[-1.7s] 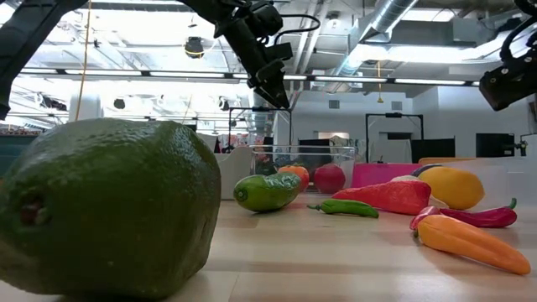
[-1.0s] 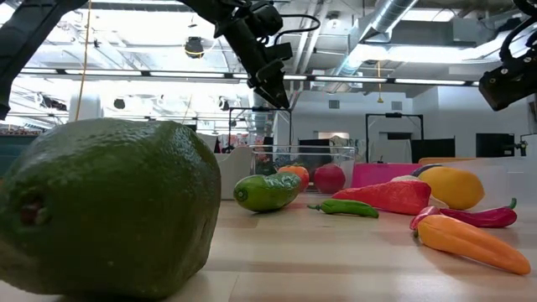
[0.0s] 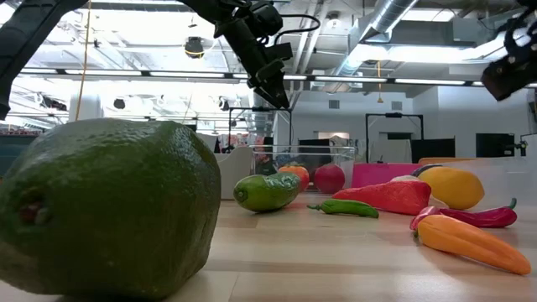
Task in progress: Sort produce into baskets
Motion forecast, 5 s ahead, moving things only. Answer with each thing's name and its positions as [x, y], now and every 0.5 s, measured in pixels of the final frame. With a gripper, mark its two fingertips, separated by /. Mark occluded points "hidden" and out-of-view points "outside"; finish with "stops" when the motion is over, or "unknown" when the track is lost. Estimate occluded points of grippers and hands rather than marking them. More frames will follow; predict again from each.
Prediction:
red apple: hidden hidden hidden hidden hidden [529, 146] [374, 102] [345, 103] [328, 107] [328, 117] [325, 150]
robot's left gripper: [280, 107]/[287, 107] [280, 107]/[287, 107] [280, 107]/[287, 107] [280, 107]/[287, 107] [272, 98]/[279, 97] [246, 74]/[250, 67] [218, 41]/[221, 24] [194, 52]/[193, 27] [191, 67]/[186, 32] [197, 61]/[190, 23] [198, 61]/[191, 25]
robot's right gripper: outside outside outside outside outside outside/[535, 142] [367, 92]/[369, 96] [315, 84]/[326, 84] [321, 100]/[333, 102] [320, 102]/[334, 103] [315, 120]/[329, 120]

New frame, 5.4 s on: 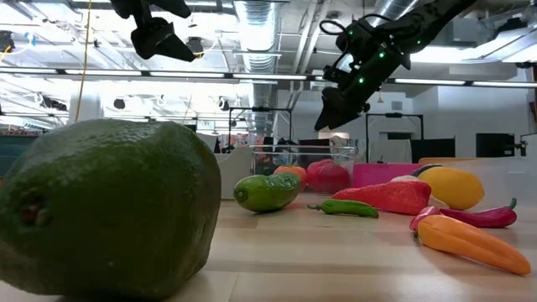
brownish-green kiwi: hidden hidden hidden hidden hidden hidden hidden [249, 68] [256, 90] [234, 112] hidden
robot's left gripper: [193, 58]/[189, 18] [138, 72]/[143, 18] [46, 158]/[71, 122] [31, 205]/[55, 195] [55, 202]/[71, 197] [69, 195]/[80, 187] [168, 95]/[179, 69] [262, 65]/[269, 48] [254, 101]/[263, 94] [222, 122]/[230, 121] [210, 130]/[220, 131]
robot's right gripper: [315, 128]/[329, 127] [318, 93]/[332, 96] [317, 66]/[330, 73] [311, 51]/[321, 61] [309, 32]/[313, 47] [350, 27]/[346, 46] [377, 32]/[368, 50] [371, 49]/[363, 64] [374, 41]/[365, 58] [373, 39]/[366, 58] [374, 33]/[369, 63]

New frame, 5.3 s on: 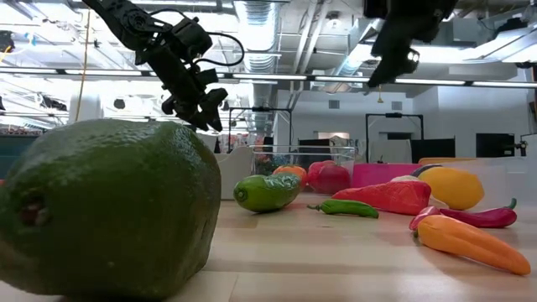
red-orange carrot: [388, 197] [391, 197] [393, 196] [396, 196] [394, 196] [396, 196] [398, 196] [399, 194] [386, 159] [380, 136] [382, 144]
robot's left gripper: [208, 131]/[220, 131] [208, 131]/[221, 131] [209, 131]/[222, 131] [209, 131]/[222, 131] [209, 131]/[222, 131] [209, 131]/[222, 131] [209, 131]/[222, 131] [209, 131]/[222, 131] [209, 131]/[222, 131] [216, 128]/[226, 129] [222, 91]/[230, 89]
robot's right gripper: [370, 57]/[368, 87] [369, 143]/[372, 155] [373, 201]/[375, 199] [375, 207]/[376, 205] [366, 175]/[366, 176] [365, 177]/[365, 178] [367, 191]/[367, 191] [371, 203]/[371, 202] [350, 131]/[351, 134] [355, 128]/[360, 128] [364, 147]/[369, 146]

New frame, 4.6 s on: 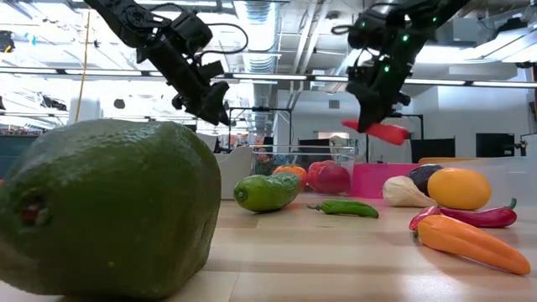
red-orange carrot: [378, 131] [383, 147] [383, 147] hidden hidden hidden hidden hidden hidden hidden hidden
red-orange carrot: hidden hidden hidden hidden hidden hidden hidden [159, 125] [248, 65] [312, 13] [323, 4]
robot's left gripper: [218, 124]/[228, 125] [219, 82]/[226, 79] [189, 70]/[190, 62] [130, 93]/[125, 74] [101, 152]/[98, 148] [70, 194]/[58, 201] [61, 196]/[50, 201] [113, 168]/[107, 168] [279, 48]/[287, 41] outside outside
robot's right gripper: [358, 132]/[363, 132] [364, 149]/[369, 148] [364, 148]/[370, 148] [362, 149]/[373, 148] [362, 149]/[374, 148] [362, 149]/[373, 148] [362, 144]/[373, 144] [359, 88]/[368, 93] [362, 38]/[360, 53] outside/[338, 7] outside

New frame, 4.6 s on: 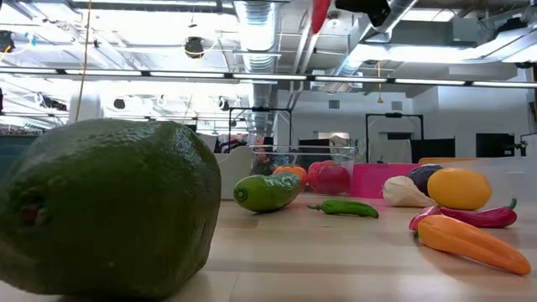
red-orange carrot: [321, 5] [323, 4] [326, 2] [334, 23] [353, 76] [370, 117] [371, 150] hidden hidden hidden hidden
robot's left gripper: outside outside outside outside outside [279, 11]/outside [267, 20]/[270, 3] [263, 26]/[269, 9] [220, 50]/[225, 17] [134, 8]/outside outside
robot's right gripper: outside/[334, 5] outside outside [318, 10]/[317, 18] [356, 93]/[360, 94] [370, 129]/[375, 128] [371, 150]/[378, 148] [372, 150]/[380, 147] [373, 151]/[381, 148] [373, 151]/[381, 148] [363, 131]/[368, 130]

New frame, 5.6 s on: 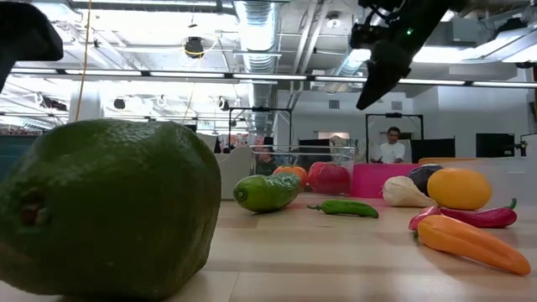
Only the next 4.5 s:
long light-green vegetable: hidden hidden hidden [67, 106] [101, 88] [80, 97] [45, 113] hidden hidden hidden
robot's left gripper: outside outside outside [69, 163]/[32, 150] [152, 97]/[137, 95] [115, 115]/[103, 119] [88, 124]/[77, 132] [92, 120]/[82, 130] [126, 106]/[131, 110] [143, 103]/[151, 104]
robot's right gripper: [357, 108]/[359, 109] [358, 96]/[356, 98] [356, 86]/[353, 89] [356, 86]/[353, 89] [356, 86]/[353, 89] [357, 86]/[353, 90] [354, 85]/[351, 88] [341, 63]/[333, 68] [327, 47]/[321, 54] [329, 45]/[321, 56]

